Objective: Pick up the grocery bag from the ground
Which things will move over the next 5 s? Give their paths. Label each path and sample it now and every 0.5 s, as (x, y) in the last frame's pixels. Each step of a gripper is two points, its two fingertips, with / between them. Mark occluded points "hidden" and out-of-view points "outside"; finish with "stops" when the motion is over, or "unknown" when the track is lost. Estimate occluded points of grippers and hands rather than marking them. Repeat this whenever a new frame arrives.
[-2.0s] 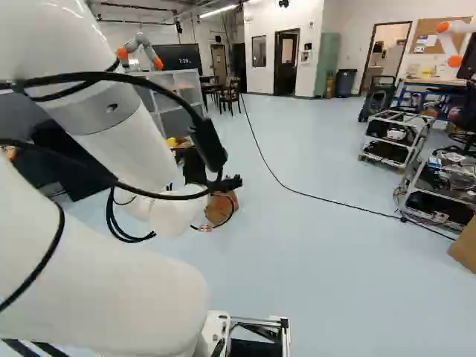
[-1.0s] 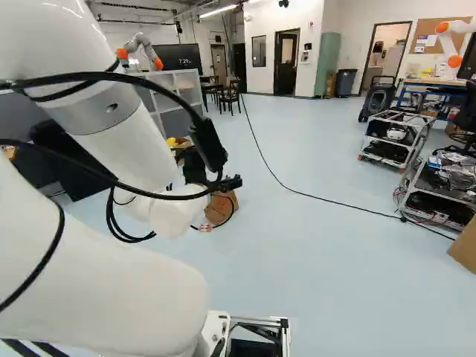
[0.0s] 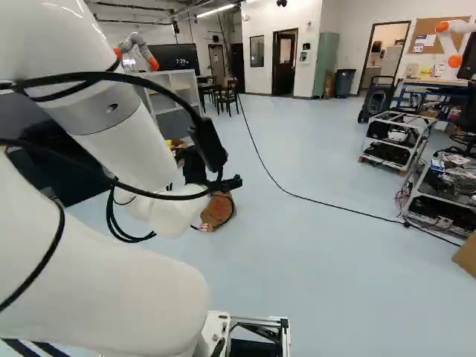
brown paper grocery bag: (216, 210) (212, 217) (208, 223) (210, 232) (224, 239) (227, 249) (226, 258) (225, 266) stops
robot's right gripper: (206, 177)/(239, 177) (206, 177)/(239, 177) (206, 177)/(239, 177) (206, 177)/(239, 177) (206, 177)/(239, 177) (206, 177)/(239, 177) (206, 177)/(239, 177) (208, 173)/(240, 173) (211, 173)/(241, 173) (212, 183)/(240, 183) (210, 191)/(238, 191)

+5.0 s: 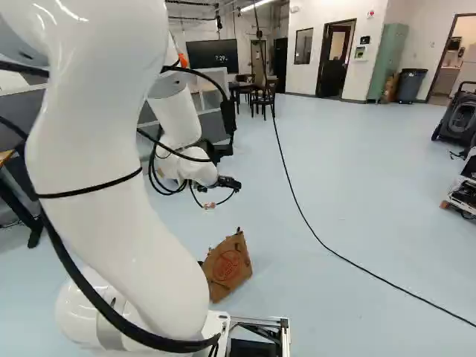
robot's right gripper: (210, 191)/(238, 191) (208, 193)/(235, 193) (208, 197)/(235, 197) (209, 203)/(235, 202) (211, 208)/(236, 208) (212, 213)/(236, 213) (213, 218)/(237, 218) (214, 220)/(237, 226) (217, 222)/(235, 235) (218, 226)/(235, 239) (219, 231)/(236, 244)

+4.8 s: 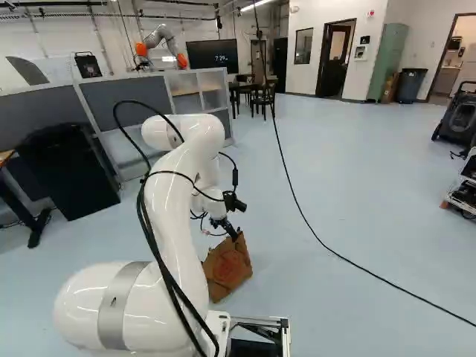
brown paper grocery bag: (225, 266) (225, 266) (225, 266) (225, 266) (225, 266) (225, 266) (225, 264) (224, 261) (224, 259) (223, 254) (222, 250)
robot's right gripper: (219, 229)/(235, 242) (219, 233)/(236, 246) (220, 237)/(236, 250) (221, 241)/(237, 254) (221, 245)/(237, 258) (226, 250)/(233, 255) (229, 252)/(230, 252) (228, 248)/(229, 249) (228, 244)/(229, 245) (227, 240)/(228, 241) (227, 236)/(228, 236)

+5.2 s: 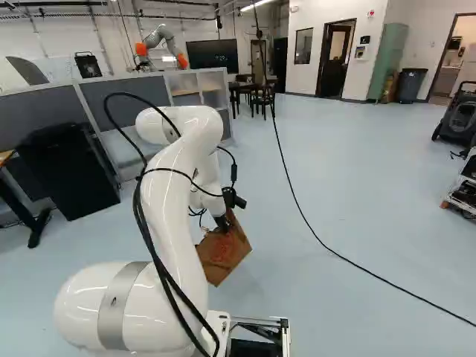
brown paper grocery bag: (222, 248) (221, 245) (219, 241) (219, 239) (218, 239) (218, 240) (218, 237) (219, 232) (219, 222) (221, 210) (223, 204)
robot's right gripper: (226, 234)/(227, 235) (226, 230)/(227, 230) (225, 226)/(226, 227) (223, 224)/(224, 225) (222, 224)/(223, 224) (221, 226)/(222, 227) (222, 223)/(223, 224) (222, 216)/(223, 217) (223, 205)/(224, 205) (223, 192)/(225, 192) (223, 182)/(225, 183)

